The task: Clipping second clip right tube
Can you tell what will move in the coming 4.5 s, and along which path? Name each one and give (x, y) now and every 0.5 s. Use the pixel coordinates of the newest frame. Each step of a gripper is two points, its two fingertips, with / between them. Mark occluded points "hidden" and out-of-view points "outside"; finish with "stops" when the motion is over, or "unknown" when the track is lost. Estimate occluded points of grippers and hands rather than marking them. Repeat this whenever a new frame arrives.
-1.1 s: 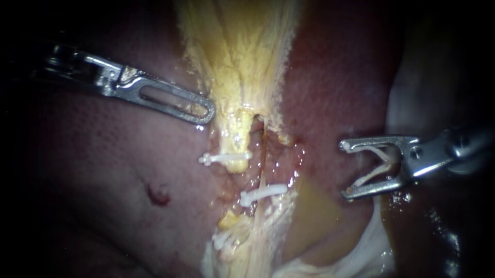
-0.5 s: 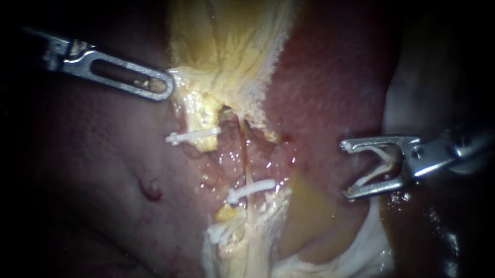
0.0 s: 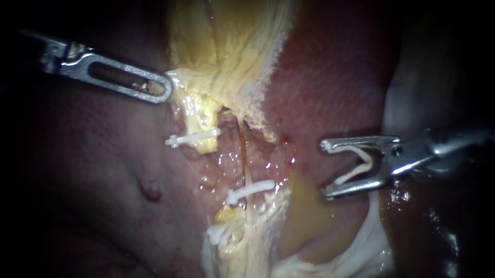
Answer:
white V-shaped surgical clip: (350, 167) (314, 167) (286, 169) (264, 171) (255, 180) (249, 197) (247, 206) (247, 206) (249, 204) (251, 202)
curved white surgical clip: (251, 190) (251, 191) (252, 191) (252, 192) (252, 194) (249, 199) (248, 201) (250, 200) (252, 199) (254, 197)
right gripper: (322, 145)/(324, 194) (287, 148)/(287, 192) (262, 153)/(260, 193) (241, 158)/(241, 197) (232, 167)/(232, 205) (224, 184)/(228, 223) (220, 195)/(227, 232) (219, 202)/(225, 227) (218, 206)/(222, 217) (221, 205)/(225, 215)

